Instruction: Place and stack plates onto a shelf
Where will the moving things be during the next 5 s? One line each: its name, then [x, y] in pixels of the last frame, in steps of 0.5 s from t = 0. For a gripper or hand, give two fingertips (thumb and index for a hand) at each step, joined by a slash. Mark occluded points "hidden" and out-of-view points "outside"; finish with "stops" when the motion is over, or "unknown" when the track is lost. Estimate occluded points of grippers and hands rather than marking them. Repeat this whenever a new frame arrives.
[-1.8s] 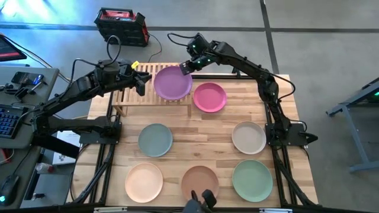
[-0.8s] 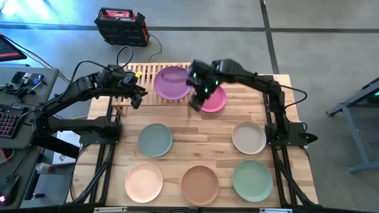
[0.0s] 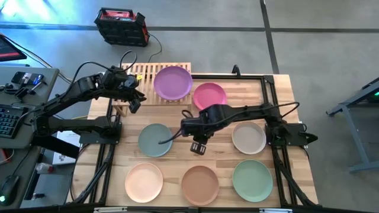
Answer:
bright pink plate: [210, 97] [210, 97] [210, 97] [210, 97] [210, 97] [210, 97] [210, 97] [210, 96] [213, 96] [219, 97] [213, 77]
robot's right gripper: [198, 137]/[199, 134] [199, 131]/[199, 128] [200, 115]/[200, 112] [216, 109]/[216, 106] [217, 111]/[217, 108] [215, 113]/[214, 111] [214, 113]/[214, 111] [214, 112]/[214, 112] [212, 110]/[212, 110] [212, 108]/[212, 108] [213, 98]/[213, 98]

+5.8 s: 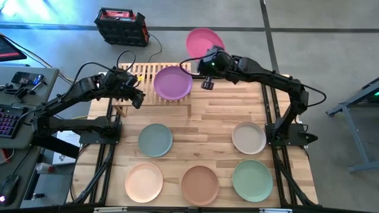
bright pink plate: [205, 46] [184, 52] [175, 65] [172, 76] [172, 78] [171, 79] [172, 80] stops
robot's left gripper: [143, 93]/[145, 95] [143, 93]/[145, 94] [143, 93]/[145, 94] [143, 93]/[146, 94] [144, 93]/[146, 94] [144, 94]/[146, 94] [144, 94]/[146, 94] [143, 94]/[146, 94] [144, 94]/[147, 95] [142, 110]/[145, 111] [141, 123]/[143, 125]
robot's right gripper: [202, 65]/[202, 65] [190, 72]/[190, 72] [186, 84]/[186, 84] [184, 91]/[184, 91] [183, 93]/[183, 93] [183, 93]/[183, 93] [183, 93]/[183, 93] [184, 95]/[183, 93] [184, 98]/[182, 95] [191, 90]/[190, 87] [200, 96]/[200, 92]

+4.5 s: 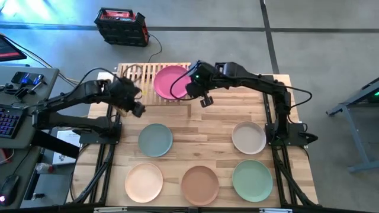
light green plate: [252, 180] [252, 180] [252, 180] [252, 180] [252, 180] [252, 180] [252, 180] [253, 180] [253, 177] [252, 173] [245, 168]
robot's left gripper: [142, 110]/[145, 111] [141, 123]/[143, 125] [142, 131]/[144, 134] [151, 140]/[152, 144] [154, 143]/[155, 146] stops
robot's right gripper: [191, 90]/[190, 87] [200, 96]/[200, 92] [214, 133]/[215, 130] [228, 164]/[230, 161] [233, 173]/[236, 171] [233, 179]/[236, 178] [232, 182]/[235, 181] [233, 181]/[235, 180] [235, 181]/[236, 180] [235, 182]/[235, 182] [232, 181]/[232, 181]

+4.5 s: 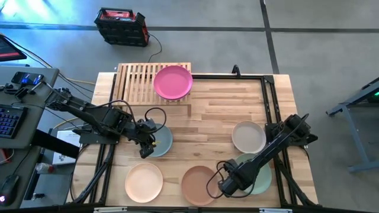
light green plate: [252, 173] [245, 168] [237, 160] [225, 140] [214, 109] [202, 82] [185, 76] [172, 73] [171, 78] stops
robot's left gripper: [154, 143]/[155, 146] [154, 143]/[155, 146] [154, 143]/[155, 146] [154, 143]/[155, 146] [153, 142]/[154, 145] [155, 136]/[157, 139] [156, 131]/[158, 133] stops
robot's right gripper: [235, 182]/[235, 182] [232, 181]/[232, 181] [227, 173]/[227, 173] [217, 156]/[217, 156] [209, 125]/[209, 125] [202, 96]/[202, 96] [191, 82]/[191, 82] [189, 86]/[189, 86] [188, 89]/[188, 89] stops

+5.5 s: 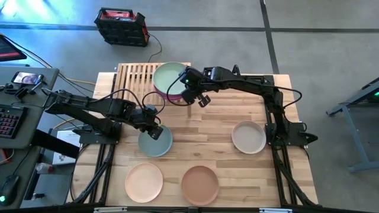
robot's right gripper: [188, 90]/[188, 90] [188, 90]/[188, 90] [186, 93]/[186, 93] [186, 93]/[186, 93] [186, 93]/[186, 93] [187, 92]/[187, 92] [186, 92]/[186, 92] [188, 91]/[187, 90] [189, 90]/[186, 86] [194, 94]/[193, 89] [197, 114]/[197, 109]

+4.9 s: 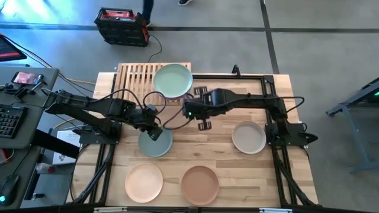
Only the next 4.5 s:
black and red portable power station: [122, 27] [119, 31] [104, 51] [89, 72] [85, 80] stops
human hand: outside [102, 22]/[105, 24] [89, 39]/[93, 42] [77, 60]/[81, 62] [62, 53]/[66, 55] [36, 24]/[41, 25] [15, 6]/[25, 7] [8, 14]/[13, 20] outside outside
robot's left gripper: [157, 128]/[159, 131] [158, 127]/[160, 129] [151, 129]/[153, 131] [147, 140]/[149, 142] [145, 147]/[149, 149] [146, 149]/[148, 151] [150, 153]/[151, 156] [152, 152]/[153, 156] stops
robot's right gripper: [197, 111]/[197, 106] [197, 134]/[199, 129] [199, 146]/[201, 141] [199, 151]/[202, 147] [199, 149]/[201, 144] [201, 148]/[201, 143] [200, 147]/[201, 142] [200, 144]/[201, 140] stops

